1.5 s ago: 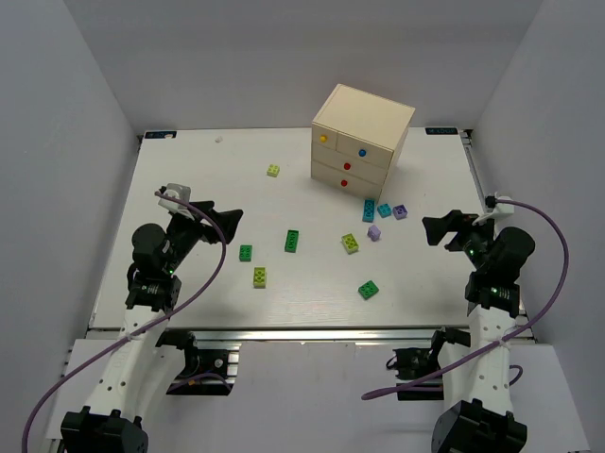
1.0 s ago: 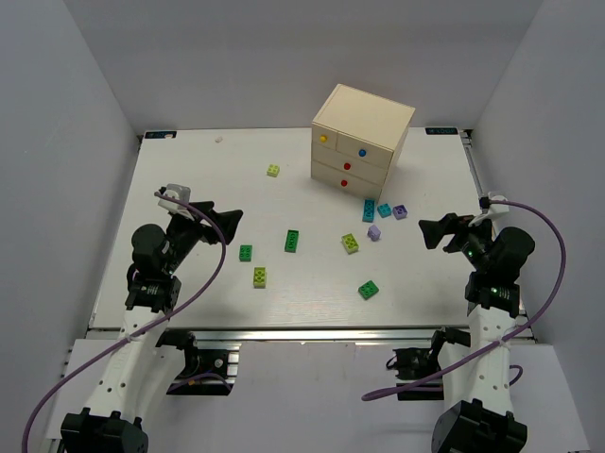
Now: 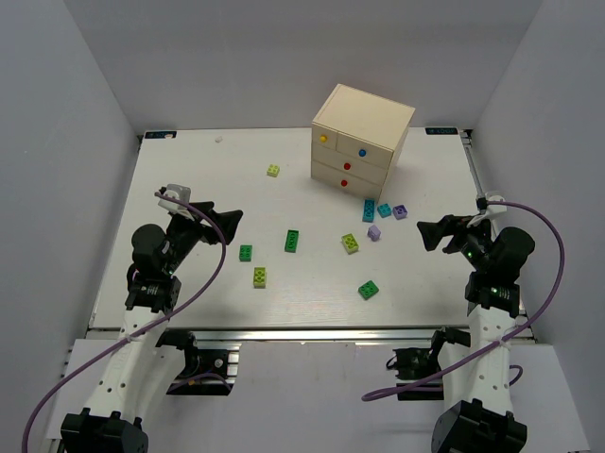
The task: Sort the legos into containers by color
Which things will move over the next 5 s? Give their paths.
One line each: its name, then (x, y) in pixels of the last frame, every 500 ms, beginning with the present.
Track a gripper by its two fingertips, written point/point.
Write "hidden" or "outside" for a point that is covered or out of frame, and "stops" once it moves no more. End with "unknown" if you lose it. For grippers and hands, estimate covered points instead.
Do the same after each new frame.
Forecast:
robot's left gripper: (214, 202)/(240, 210) (214, 202)/(240, 211) (226, 203)/(249, 214) (247, 215)/(266, 223) (252, 221)/(269, 226) (249, 224)/(270, 229) (248, 223)/(270, 229) (246, 221)/(268, 227) stops
robot's right gripper: (420, 221)/(447, 216) (420, 221)/(447, 216) (411, 231)/(436, 218) (401, 249)/(421, 231) (401, 247)/(421, 233) (402, 247)/(422, 234) (402, 247)/(423, 234) (402, 247)/(423, 235) (404, 246)/(425, 235) stops

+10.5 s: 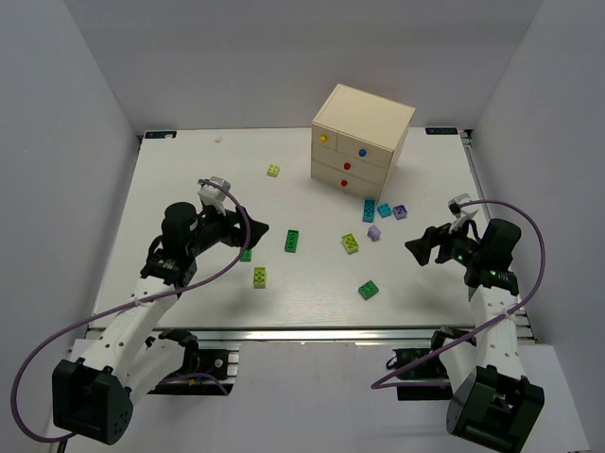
robot's right gripper: (407, 241)/(430, 231) (407, 241)/(430, 231) (407, 241)/(430, 231) (407, 241)/(428, 231) (407, 241)/(428, 231) (406, 242)/(428, 232) (406, 241)/(429, 232) (416, 227)/(441, 227) (413, 228)/(438, 227) (408, 232)/(431, 225) (409, 236)/(428, 225)

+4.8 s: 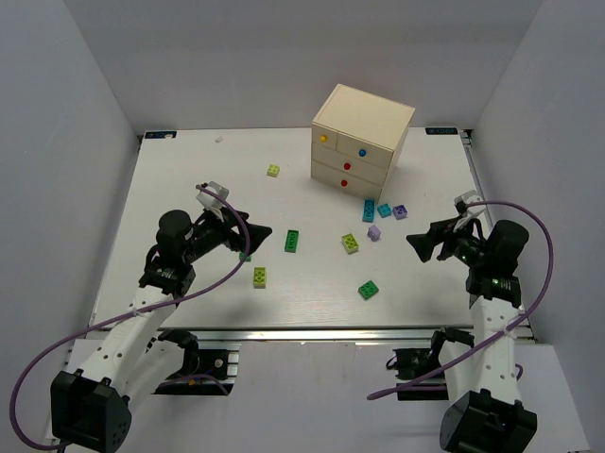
robot's left gripper: (250, 215)/(271, 228) (259, 218)/(268, 223) (269, 220)/(270, 220) (285, 197)/(293, 198) (308, 170)/(318, 168) (312, 155)/(321, 152) (317, 141)/(326, 138) (318, 143)/(327, 138) (317, 143)/(326, 138) (319, 138)/(326, 134) (321, 139)/(326, 136)
robot's right gripper: (408, 234)/(431, 223) (406, 242)/(424, 229) (399, 247)/(416, 229) (399, 245)/(415, 231) (401, 237)/(421, 223) (406, 190)/(426, 177) (384, 151)/(404, 136) (358, 143)/(379, 125) (357, 136)/(375, 120) (356, 142)/(372, 127) (356, 141)/(368, 129)

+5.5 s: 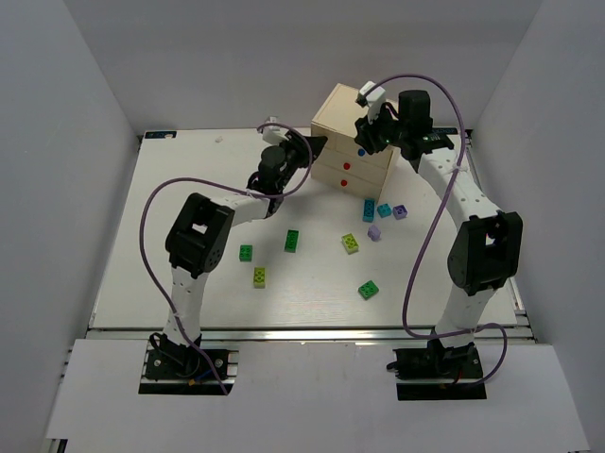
lime green 2x3 lego brick: (259, 277) (259, 277) (259, 277) (259, 277) (259, 277) (259, 277) (259, 277) (259, 277) (292, 204) hidden hidden
robot's left gripper: (322, 140)/(324, 138) (312, 153)/(315, 152) (307, 159)/(317, 155) (294, 146)/(309, 143) (272, 180)/(272, 180) (243, 249)/(264, 248) (249, 275)/(271, 275) (253, 276)/(265, 277) (279, 228)/(290, 229) (332, 132)/(343, 133) (328, 122)/(339, 123)
robot's right gripper: (356, 140)/(364, 131) (356, 139)/(365, 131) (351, 145)/(371, 127) (355, 146)/(377, 126) (360, 196)/(365, 188) (362, 244)/(376, 227) (374, 233)/(392, 221) (378, 230)/(396, 219) (391, 223)/(391, 223) stops

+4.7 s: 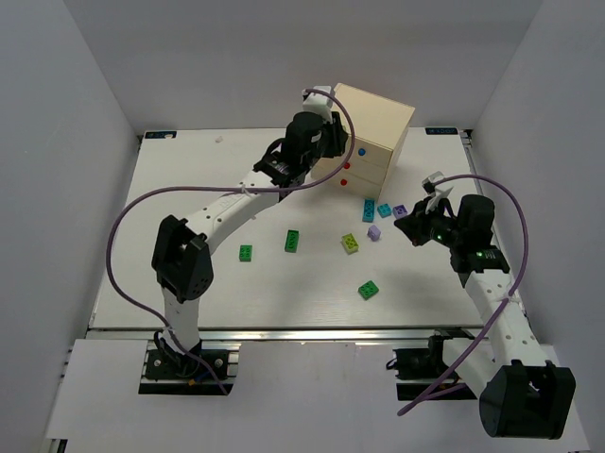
lime green 2x3 lego brick: (350, 243) (350, 243) (350, 243) (350, 243) (350, 243) (350, 243) (348, 234) (332, 179) (311, 128) (318, 138) (322, 141)
robot's left gripper: (334, 132)/(345, 133) (324, 119)/(336, 120) (311, 123)/(333, 125) (289, 146)/(299, 147) (236, 227)/(262, 230) (225, 223)/(252, 226) (225, 223)/(252, 226) (233, 227)/(259, 231) (241, 227)/(267, 231) (244, 226)/(271, 232) (257, 190)/(264, 190)
robot's right gripper: (395, 220)/(395, 220) (393, 222)/(393, 222) (388, 229)/(398, 222) (373, 244)/(380, 235) (349, 239)/(368, 225) (344, 242)/(359, 231) (346, 245)/(353, 240) (329, 173)/(335, 163) (306, 133)/(314, 125) (304, 136)/(318, 121) (329, 126)/(330, 125)

